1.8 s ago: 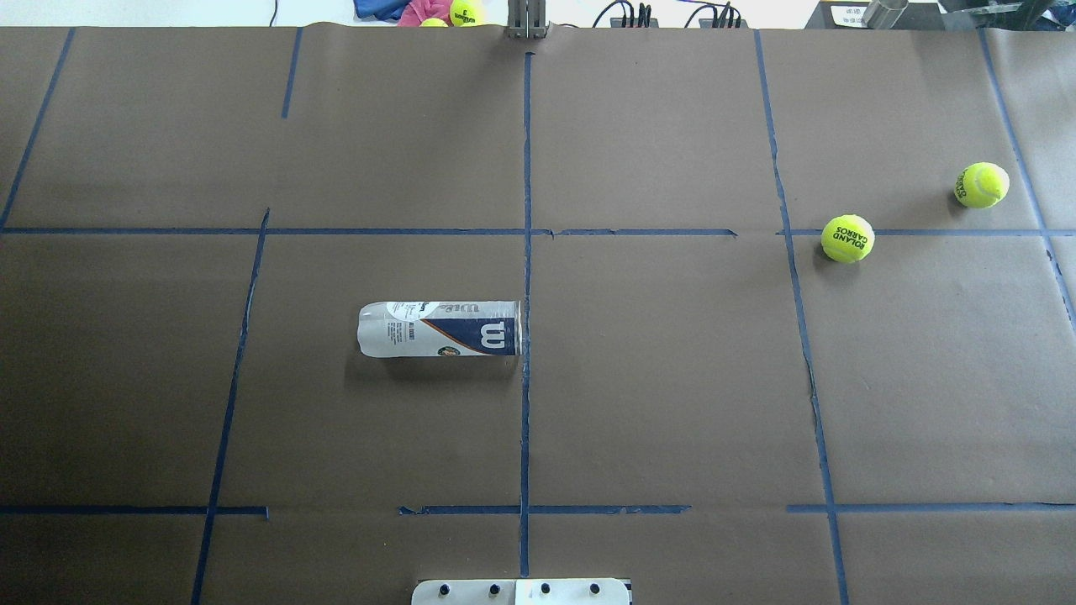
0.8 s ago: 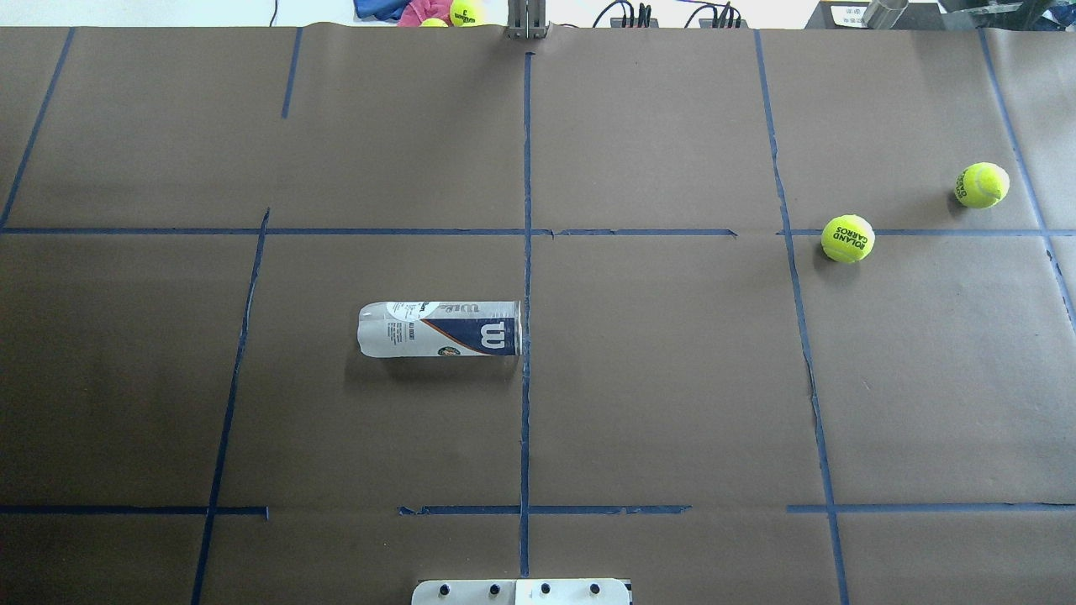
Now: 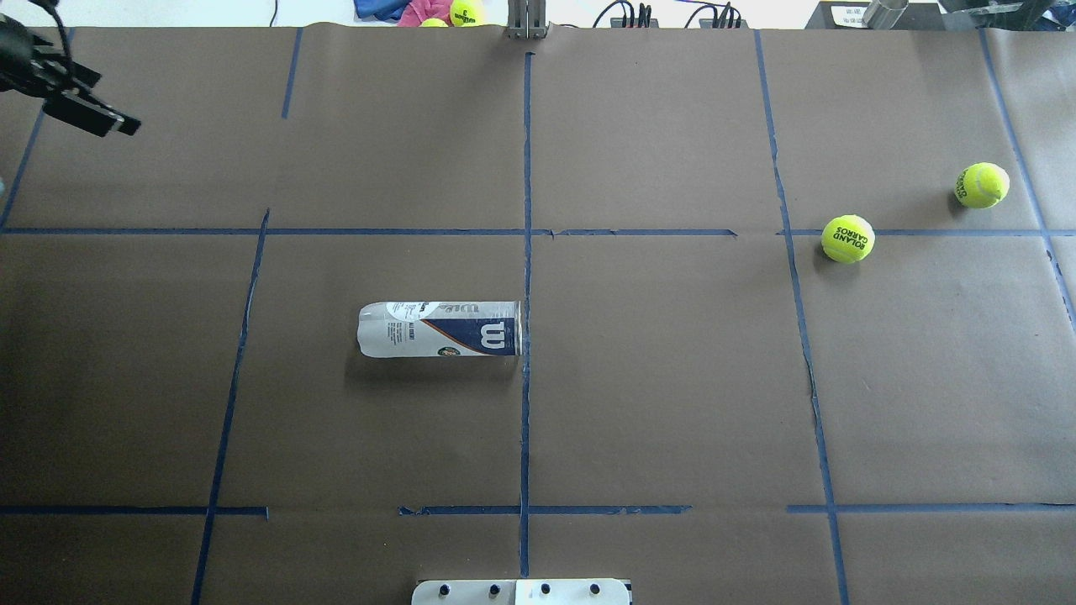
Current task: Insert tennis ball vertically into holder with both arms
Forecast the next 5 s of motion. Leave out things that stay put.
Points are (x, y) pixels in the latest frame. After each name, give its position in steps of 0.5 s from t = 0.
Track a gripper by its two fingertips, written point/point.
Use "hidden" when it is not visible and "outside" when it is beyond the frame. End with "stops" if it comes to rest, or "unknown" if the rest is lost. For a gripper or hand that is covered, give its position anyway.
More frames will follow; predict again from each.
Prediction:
white and blue tennis ball can: (441, 329) (441, 329) (441, 329) (441, 329) (441, 329) (441, 329) (441, 329) (441, 331) (441, 338) (444, 315) (450, 278)
robot's left gripper: (94, 65)/(131, 110) (278, 94)/(303, 149) (391, 181)/(414, 242) (471, 233)/(486, 303) (495, 256)/(501, 327) (492, 283)/(495, 351) (491, 294)/(492, 358) (494, 306)/(496, 368) (498, 309)/(499, 369) (504, 311)/(505, 356) (529, 246)/(535, 295)

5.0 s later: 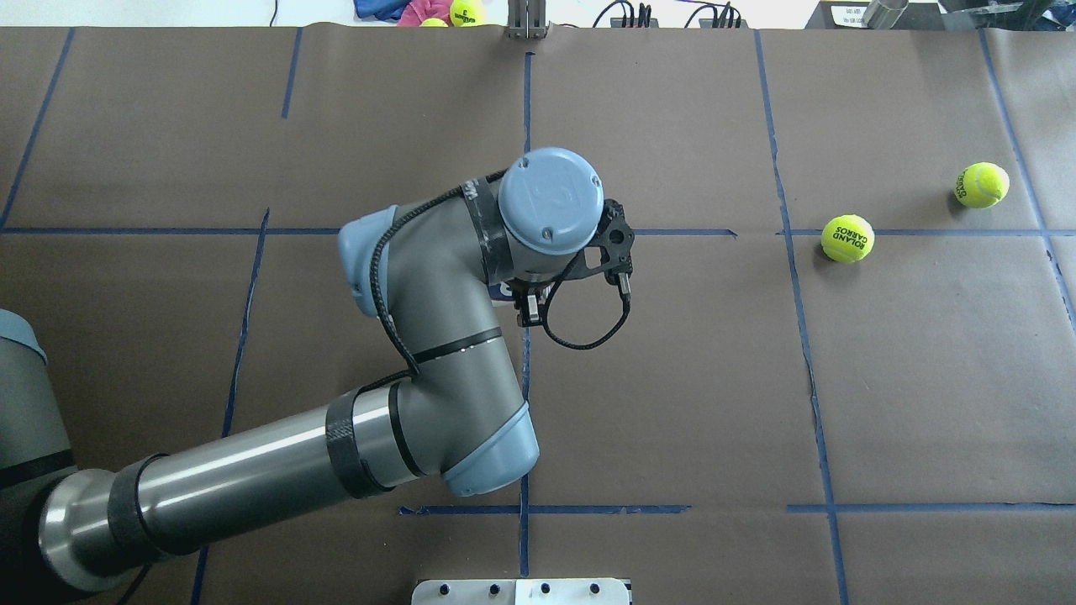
white and blue tennis ball can: (451, 276) (488, 255) (525, 234) (533, 240) (526, 260) (519, 267) (513, 266) stops
robot's left gripper: (531, 242)/(537, 291) (579, 179)/(595, 230) (580, 175)/(601, 226) (567, 187)/(585, 240) (548, 222)/(565, 271) (539, 228)/(557, 278) (531, 221)/(554, 275) (525, 219)/(549, 278) (517, 221)/(542, 281) stops
robot's right gripper: outside outside outside outside outside outside outside outside (1028, 210)/outside (926, 203)/(984, 187) (868, 215)/(924, 196)

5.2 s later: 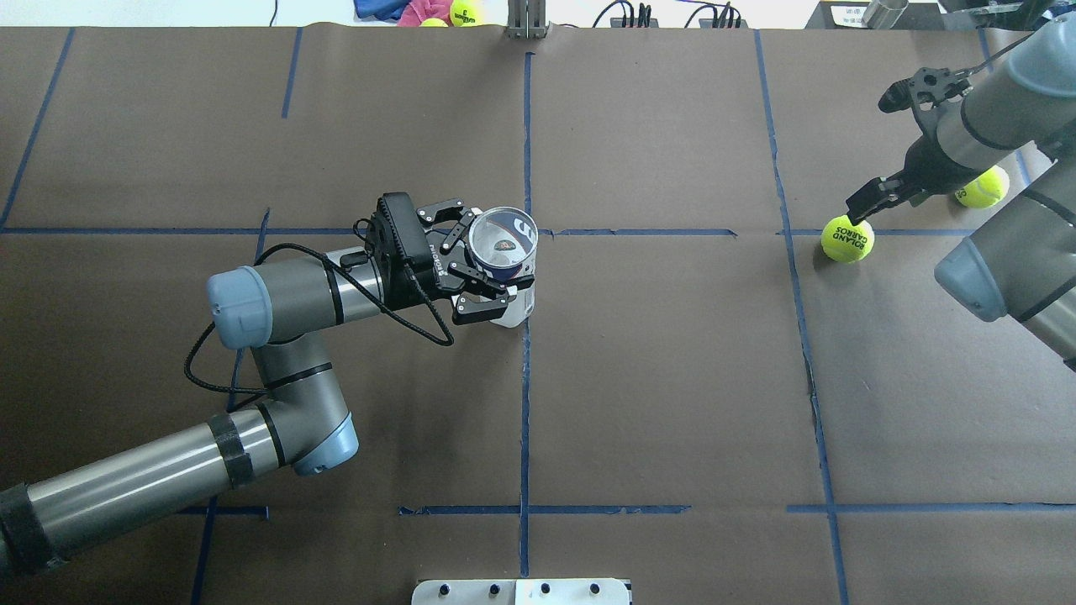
yellow tennis ball with black lettering: (847, 239) (847, 239) (847, 239) (831, 216) (785, 197) (693, 199) (595, 220) (527, 212) (500, 209) (497, 220) (501, 227)
robot's right gripper: (853, 220)/(908, 202) (831, 240)/(884, 222) (820, 259)/(871, 240) (808, 239)/(844, 225) (767, 200)/(808, 190) (664, 209)/(716, 206) (536, 228)/(595, 233) (477, 212)/(535, 217) (473, 218)/(529, 222) (470, 225)/(526, 228) (476, 230)/(531, 233)

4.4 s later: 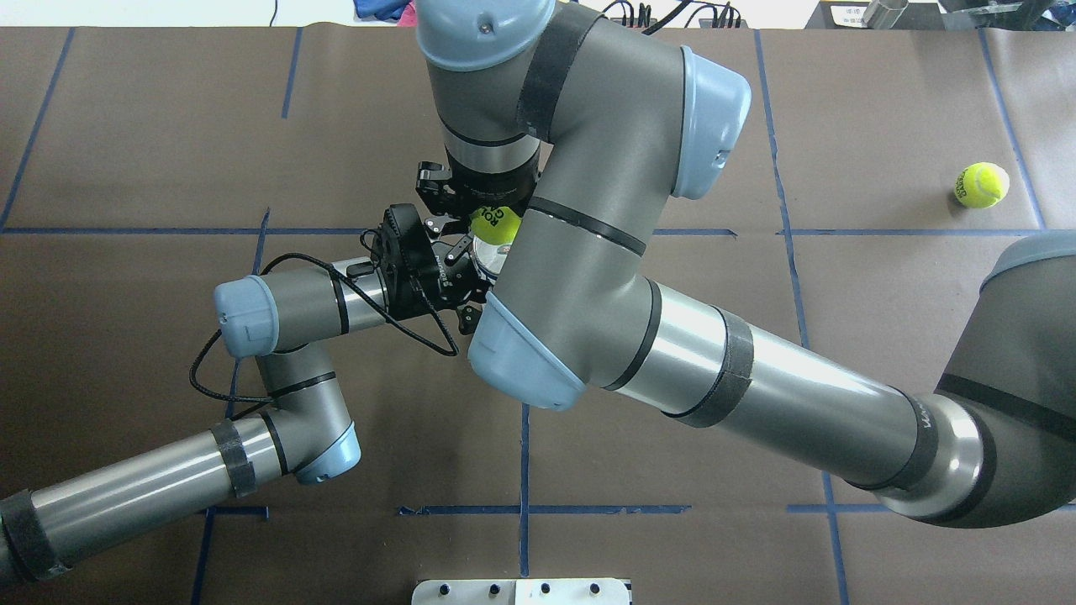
yellow tennis ball with black lettering: (496, 218) (500, 225) (503, 248) hidden (499, 302) stops
robot's left gripper: (522, 236)/(544, 291) (522, 236)/(544, 290) (522, 236)/(544, 290) (522, 236)/(544, 290) (521, 233)/(543, 287) (512, 233)/(533, 282) (500, 234)/(521, 283) stops
robot's right gripper: (470, 224)/(526, 227) (474, 228)/(530, 231) (471, 233)/(536, 236) (463, 232)/(543, 236) (493, 221)/(572, 220) (598, 180)/(674, 172) (710, 152)/(782, 133) (855, 123)/(918, 97) (934, 134)/(986, 106) (965, 172)/(1012, 144) (967, 191)/(1012, 163)

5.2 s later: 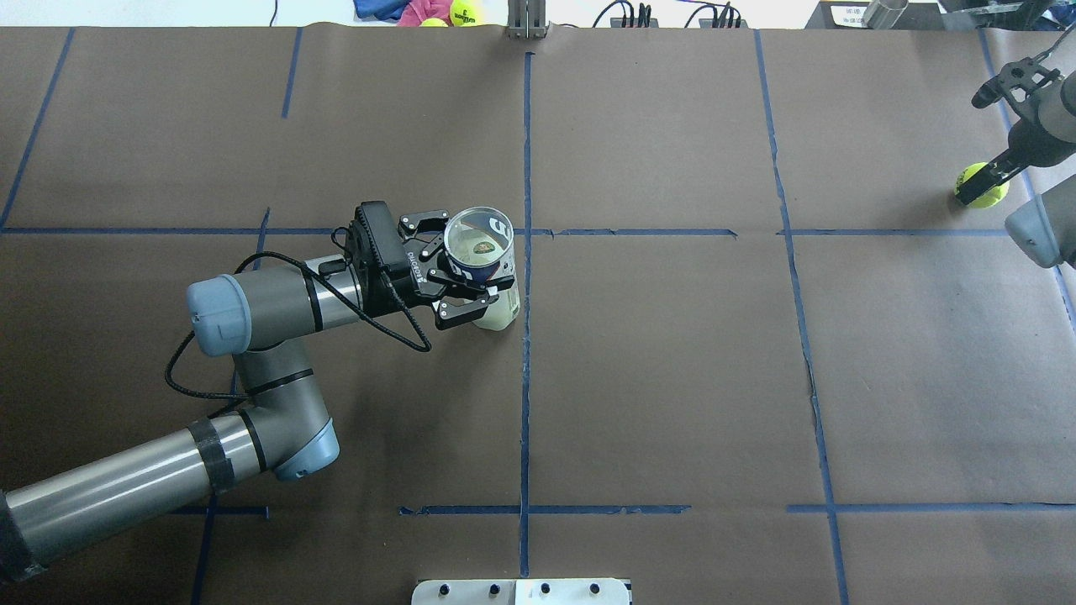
yellow tennis ball: (982, 185) (982, 185) (967, 147) (952, 108) (820, 127) (686, 146) (548, 186) (490, 208) (484, 241) (487, 260) (487, 263)
robot's left gripper: (500, 233)/(520, 282) (501, 232)/(521, 282) (501, 233)/(522, 283) (502, 234)/(523, 284) (503, 234)/(524, 284) (504, 233)/(525, 283) (506, 232)/(527, 282) (506, 232)/(527, 282) (506, 232)/(527, 282) (505, 230)/(526, 280) (497, 210)/(523, 265)
robot's right gripper: (962, 199)/(1007, 170) (956, 206)/(995, 179) (948, 169)/(980, 148) (892, 115)/(934, 100) (745, 116)/(796, 113) (602, 140)/(660, 145) (515, 189)/(575, 194) (459, 207)/(518, 213) (445, 219)/(517, 225) (441, 220)/(524, 226) (506, 204)/(588, 203)

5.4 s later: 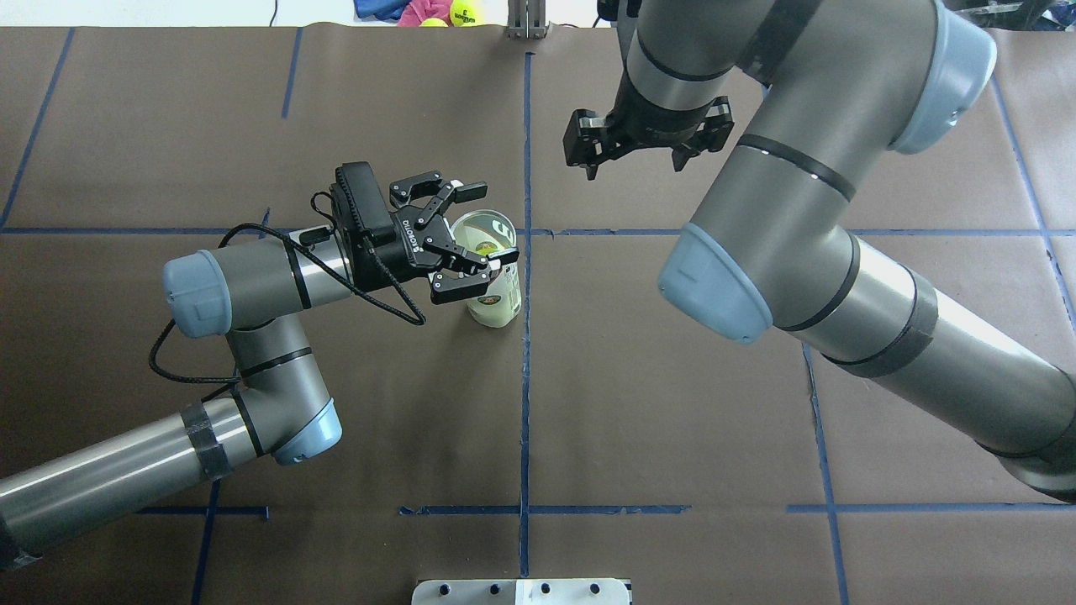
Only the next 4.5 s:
robot's left gripper: (499, 193)/(527, 254) (486, 146)/(518, 207) (426, 69)/(467, 124) (321, 15)/(369, 62) outside/(256, 33) (58, 25)/(122, 61) outside outside outside outside
robot's right gripper: (595, 171)/(674, 163) (734, 127)/(808, 109) (921, 102)/(990, 74) outside outside outside outside outside outside outside

